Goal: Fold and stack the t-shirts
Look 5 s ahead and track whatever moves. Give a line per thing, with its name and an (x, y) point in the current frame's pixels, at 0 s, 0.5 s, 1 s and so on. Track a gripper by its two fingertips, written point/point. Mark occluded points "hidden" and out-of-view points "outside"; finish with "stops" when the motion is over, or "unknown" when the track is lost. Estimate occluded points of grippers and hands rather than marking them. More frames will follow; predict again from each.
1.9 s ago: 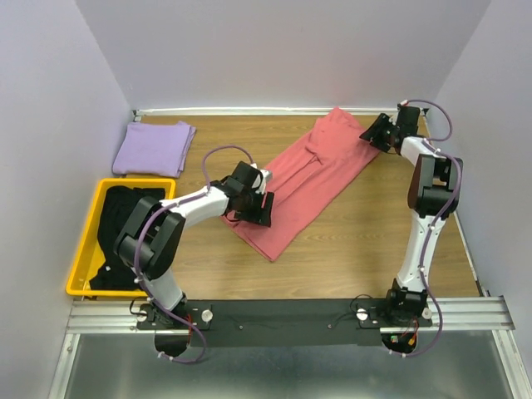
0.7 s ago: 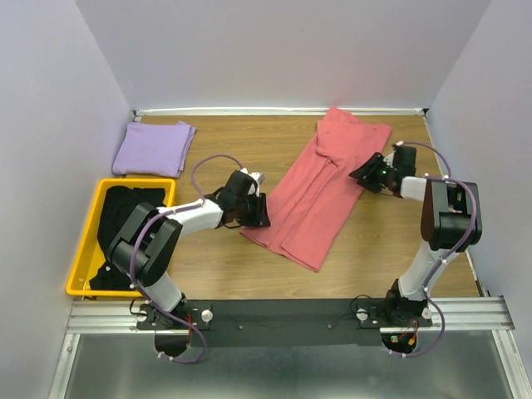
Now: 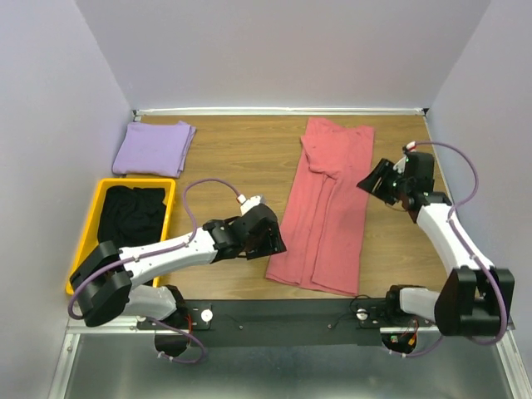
red t-shirt: (326, 208) (326, 208) (326, 208) (319, 185) (319, 185) (319, 185) (319, 185) (319, 185) (319, 185) (319, 185) (315, 190)
robot's left gripper: (267, 253)/(285, 249) (251, 238)/(269, 237) (236, 226)/(254, 227) (233, 222)/(252, 223) (245, 230)/(265, 232) (256, 247)/(276, 250) (258, 248)/(278, 251) (261, 245)/(280, 248) (263, 245)/(279, 248) (268, 249)/(281, 251) (277, 253)/(277, 253)
robot's right gripper: (359, 186)/(371, 193) (344, 185)/(358, 192) (325, 162)/(338, 168) (311, 142)/(324, 147) (339, 178)/(357, 185) (353, 248)/(367, 254) (354, 252)/(369, 259) (355, 255)/(361, 258) (355, 255)/(355, 255) (352, 255)/(352, 255) (351, 252)/(351, 252)

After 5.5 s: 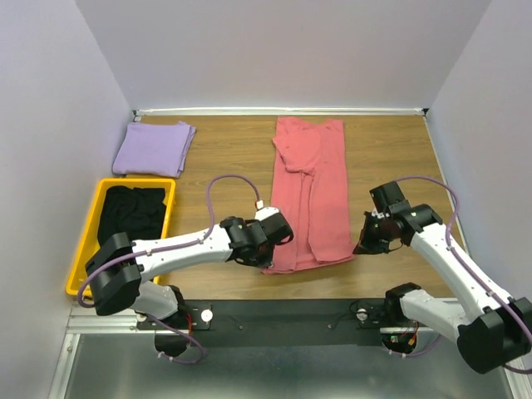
red t-shirt: (310, 196) (310, 183) (309, 170) (309, 170) (309, 170) (309, 170) (309, 170) (309, 170) (309, 170) (304, 175) (297, 183)
robot's left gripper: (265, 264)/(265, 264) (267, 190)/(267, 190) (268, 170)/(268, 170) (272, 172)/(272, 172) (271, 175)/(271, 175) (268, 177)/(269, 177) (249, 172)/(269, 173) (281, 190)/(281, 190) (286, 208)/(287, 209) (277, 220)/(278, 220) (263, 186)/(270, 186)
robot's right gripper: (356, 251)/(356, 251) (353, 199)/(353, 199) (350, 178)/(350, 178) (352, 182)/(352, 182) (350, 182)/(350, 182) (349, 182)/(350, 182) (336, 167)/(348, 168) (320, 190)/(321, 190) (313, 189)/(314, 189) (322, 149)/(324, 149) (325, 153)/(330, 154)

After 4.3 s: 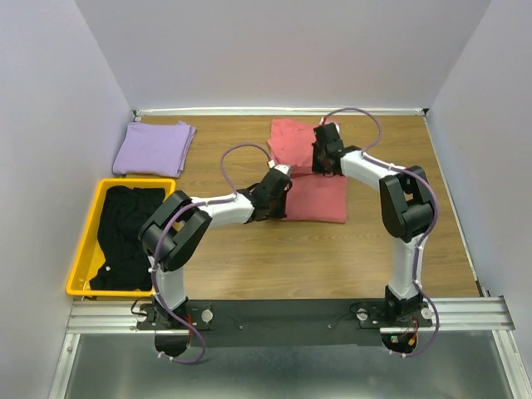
red t-shirt: (307, 171) (299, 181) (296, 182) (293, 182) (291, 181) stops
robot's left gripper: (283, 213)/(283, 213) (263, 212)/(272, 212) (268, 178)/(270, 178) (260, 178)/(263, 177) (255, 192)/(263, 191) (255, 216)/(255, 216) (249, 218)/(258, 216) (238, 211)/(251, 207) (240, 214)/(251, 211) (259, 216)/(261, 216) (256, 231)/(256, 231)
robot's right gripper: (316, 169)/(317, 169) (322, 145)/(326, 145) (321, 174)/(324, 175) (332, 173)/(335, 175) (291, 205)/(294, 206) (295, 226)/(297, 228) (308, 222)/(310, 223) (267, 222)/(269, 223) (262, 226)/(264, 227) (294, 208)/(296, 210) (301, 216)/(304, 217)

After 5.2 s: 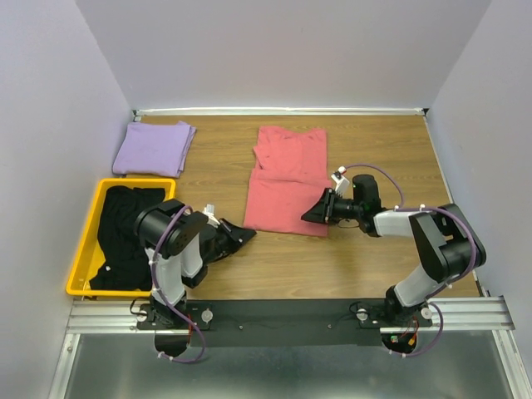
robot's left gripper: (255, 231)/(255, 231) (258, 208)/(258, 208) (253, 218)/(253, 218) (252, 194)/(252, 194) (248, 195)/(261, 191) (245, 220)/(264, 219) (246, 225)/(260, 225) (251, 225)/(264, 226) (252, 226)/(258, 226) (258, 226)/(258, 226) (258, 226)/(258, 226)
robot's right gripper: (302, 217)/(305, 218) (304, 217)/(307, 218) (309, 218)/(312, 219) (314, 225)/(317, 227) (325, 218)/(332, 221) (334, 226)/(352, 230) (335, 230)/(353, 234) (332, 232)/(350, 237) (330, 235)/(348, 239) (327, 234)/(344, 237) (325, 233)/(339, 235)

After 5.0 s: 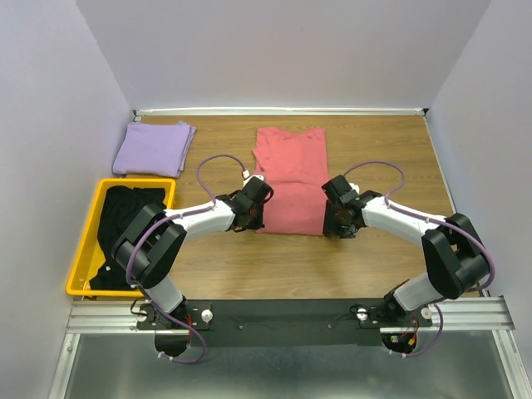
red t-shirt: (292, 182) (292, 182) (292, 182) (293, 212) (291, 212) (289, 204) (287, 197) (286, 193) stops
robot's left gripper: (258, 226)/(258, 226) (258, 226)/(258, 226) (258, 226)/(258, 226) (253, 254)/(253, 254) (250, 237)/(250, 237) (246, 209)/(246, 209) (248, 184)/(248, 184) (250, 180)/(250, 180) (234, 171)/(253, 169) (251, 172)/(262, 172) (254, 162)/(259, 161)
robot's right gripper: (326, 233)/(340, 236) (324, 231)/(335, 233) (326, 233)/(326, 233) (336, 262)/(336, 262) (341, 225)/(341, 225) (333, 201)/(333, 201) (332, 182)/(332, 182) (327, 183)/(327, 183) (324, 177)/(334, 178) (308, 179)/(316, 180) (314, 170)/(319, 172)

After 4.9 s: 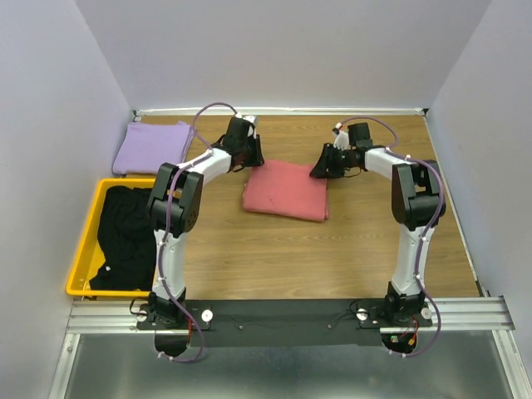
red t-shirt: (286, 190) (289, 187) (292, 185) (292, 185) (292, 185) (292, 185) (294, 186) stops
robot's left gripper: (257, 161)/(262, 161) (246, 162)/(257, 159) (260, 154)/(265, 153) (254, 165)/(259, 163) (269, 180)/(271, 179) (262, 201)/(262, 201) (260, 201)/(260, 201) (252, 202)/(255, 201) (207, 182)/(230, 176) (192, 201)/(215, 193) (199, 207)/(221, 199)
robot's right gripper: (311, 175)/(316, 177) (317, 158)/(321, 161) (313, 158)/(316, 161) (315, 158)/(318, 162) (272, 185)/(275, 187) (272, 201)/(275, 203) (310, 201)/(313, 204) (321, 201)/(325, 205) (273, 192)/(287, 188) (253, 209)/(266, 200) (261, 209)/(262, 208)

